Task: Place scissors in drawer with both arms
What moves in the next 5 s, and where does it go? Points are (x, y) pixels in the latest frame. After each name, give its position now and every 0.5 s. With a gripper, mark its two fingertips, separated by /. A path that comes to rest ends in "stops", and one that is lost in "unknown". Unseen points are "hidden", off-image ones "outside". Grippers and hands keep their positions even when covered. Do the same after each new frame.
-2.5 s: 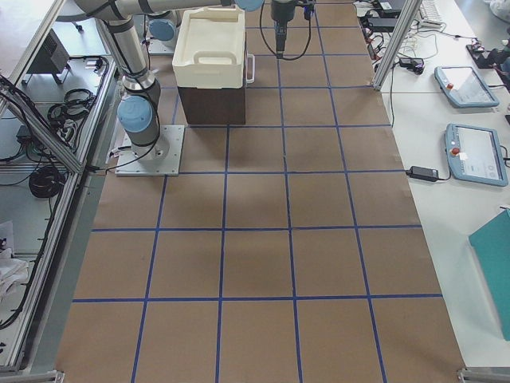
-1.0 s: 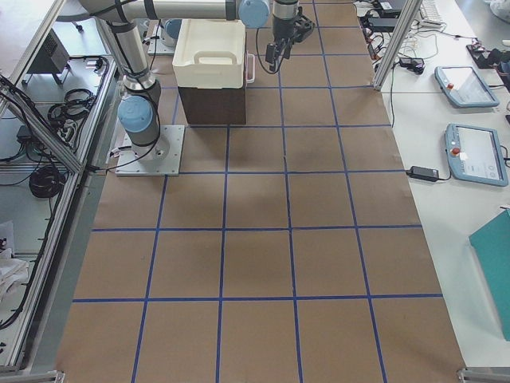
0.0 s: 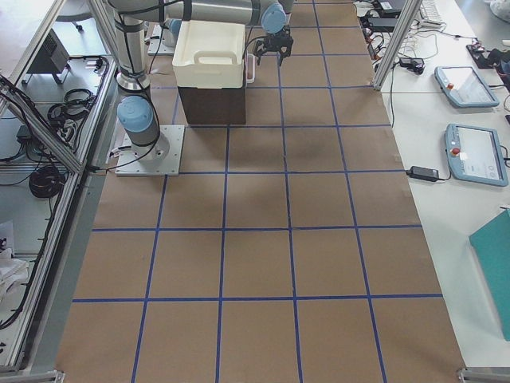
wooden drawer with white handle: (226, 73) (226, 73) (226, 73) (226, 73) (226, 73) (226, 73) (226, 73) (227, 73) (228, 73) (235, 73) (241, 73)
robot's left gripper: (294, 2)/(280, 1) (291, 6)/(277, 5) (288, 9)/(274, 8) (289, 11)/(274, 10) (288, 12)/(274, 12) (287, 14)/(273, 13) (287, 16)/(274, 15) (285, 16)/(277, 16) (285, 14)/(279, 14) (287, 8)/(282, 8) outside
robot's right gripper: (278, 66)/(258, 65) (275, 68)/(256, 65) (273, 70)/(254, 66) (270, 72)/(252, 68) (268, 74)/(250, 69) (267, 75)/(249, 69) (267, 75)/(249, 70) (266, 77)/(249, 71) (271, 76)/(253, 72) (278, 73)/(261, 72) (282, 72)/(264, 72)

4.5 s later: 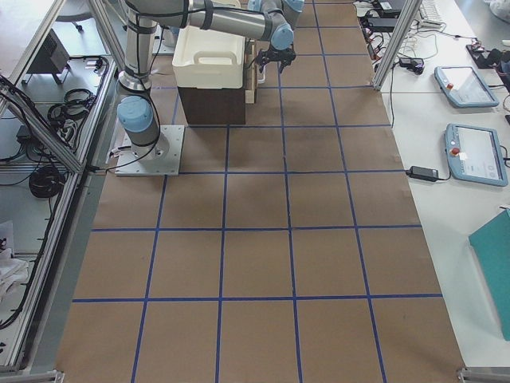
wooden drawer with white handle: (236, 73) (241, 73) (246, 73) (249, 73) (251, 73) (254, 73) (256, 73) (259, 73) (261, 73) (264, 73) (265, 73)
robot's left gripper: (288, 7)/(282, 7) outside outside outside (305, 7)/(291, 4) (304, 17)/(290, 14) (302, 20)/(289, 17) (300, 21)/(290, 19) (298, 20)/(293, 19) (300, 13)/(295, 12) (297, 1)/(292, 0)
robot's right gripper: (279, 73)/(261, 72) (283, 72)/(265, 72) (290, 71)/(272, 72) (294, 70)/(276, 72) (295, 71)/(277, 72) (295, 71)/(277, 72) (296, 70)/(278, 72) (301, 69)/(283, 71) (304, 71)/(286, 73) (307, 69)/(289, 72) (309, 69)/(291, 72)

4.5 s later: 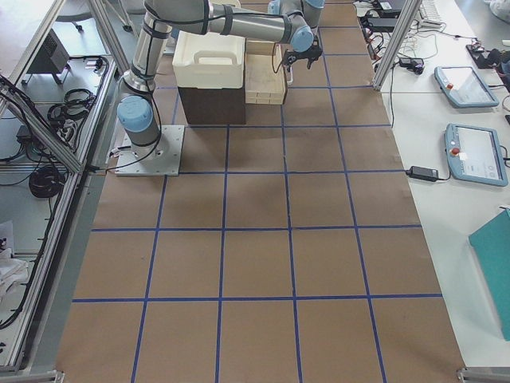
orange-handled scissors: hidden hidden hidden hidden hidden hidden hidden (271, 42) (269, 49) (267, 54) (266, 58)
robot's left gripper: (300, 12)/(295, 11) (297, 1)/outside outside outside outside (273, 8)/(266, 7) (272, 21)/(265, 21) (274, 39)/(267, 39) (271, 52)/(264, 51) (269, 57)/(262, 56) (268, 60)/(261, 60)
robot's right gripper: (307, 69)/(289, 71) (309, 69)/(291, 72) (311, 71)/(293, 74) (312, 69)/(294, 72) (310, 59)/(291, 64) (312, 54)/(297, 65) (311, 52)/(304, 67) (301, 53)/(301, 69) (299, 52)/(299, 68) (294, 51)/(294, 66) (294, 49)/(294, 65)

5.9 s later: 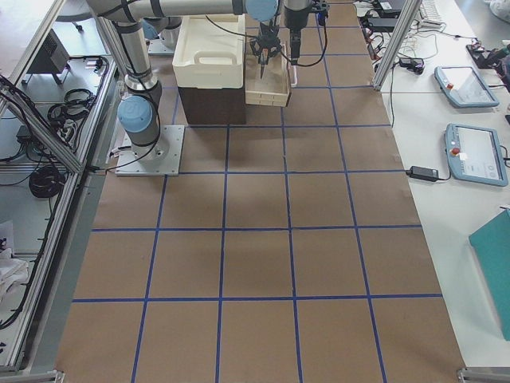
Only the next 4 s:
robot's left gripper: (265, 63)/(258, 62) (265, 66)/(258, 65) (274, 61)/(255, 59) (277, 30)/(257, 31) outside outside outside outside outside

